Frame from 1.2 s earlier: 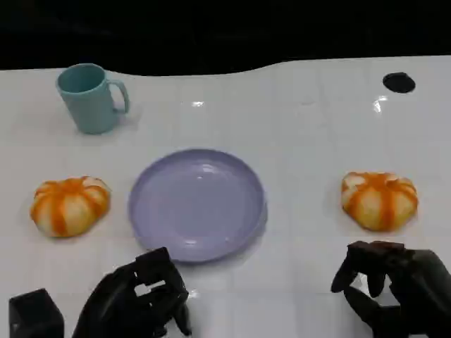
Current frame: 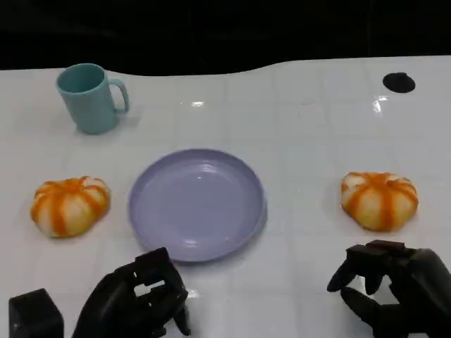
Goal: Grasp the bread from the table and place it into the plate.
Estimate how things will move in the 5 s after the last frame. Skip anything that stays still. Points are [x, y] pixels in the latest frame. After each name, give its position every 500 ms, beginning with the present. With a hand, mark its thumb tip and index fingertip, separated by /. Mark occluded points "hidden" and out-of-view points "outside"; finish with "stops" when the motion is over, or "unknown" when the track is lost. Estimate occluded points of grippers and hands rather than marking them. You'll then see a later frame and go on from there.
orange-striped bread roll: [379, 201] [379, 201] [379, 201] [379, 201] [379, 201] [379, 201] [379, 201] [379, 201] [378, 201] [374, 192] [342, 173]
hand on the right: [342, 291]/[329, 289] [349, 271]/[331, 244] [361, 256]/[341, 202] [376, 246]/[355, 173] [379, 239]/[356, 167] [376, 237]/[353, 172] [374, 234]/[350, 178] [370, 231]/[348, 184] [365, 227]/[346, 191] [362, 224]/[348, 187] [331, 208]/[318, 173]

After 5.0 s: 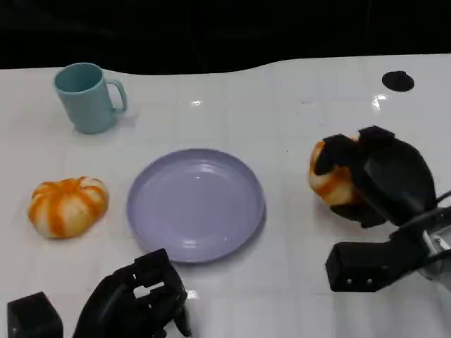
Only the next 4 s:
orange-striped bread roll: [342, 173] [265, 175] [212, 183] [211, 189] [185, 201] [178, 215] stops
hand on the right: [331, 208]/[318, 173] [258, 209]/[242, 175] [209, 218]/[189, 184] [208, 224]/[183, 184] [195, 222]/[165, 166] [208, 227]/[179, 168] [249, 231]/[220, 184] [296, 236]/[278, 228] [340, 263]/[325, 265]

